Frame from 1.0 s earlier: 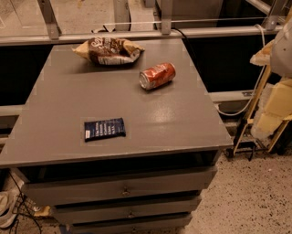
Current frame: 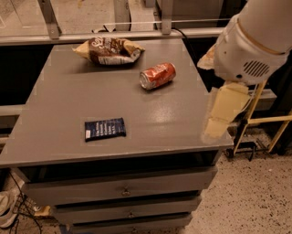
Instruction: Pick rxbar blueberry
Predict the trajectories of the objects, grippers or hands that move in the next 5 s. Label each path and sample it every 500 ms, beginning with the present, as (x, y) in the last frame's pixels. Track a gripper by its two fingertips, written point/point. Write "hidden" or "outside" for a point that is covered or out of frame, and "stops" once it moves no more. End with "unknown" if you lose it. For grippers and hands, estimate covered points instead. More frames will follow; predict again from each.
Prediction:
blue RXBAR snack bar: (105, 130) (105, 130) (105, 130) (105, 130) (105, 130) (105, 130) (105, 130) (105, 129) (104, 128) (105, 109) (106, 90)
robot gripper: (209, 140)/(199, 65) (147, 157)/(131, 71) (120, 163)/(100, 73) (115, 156)/(100, 81) (109, 150)/(99, 89) (106, 147)/(99, 96) (105, 149)/(100, 104) (103, 146)/(100, 108) (99, 137)/(98, 119) (101, 119)/(98, 101) (102, 101)/(98, 82)

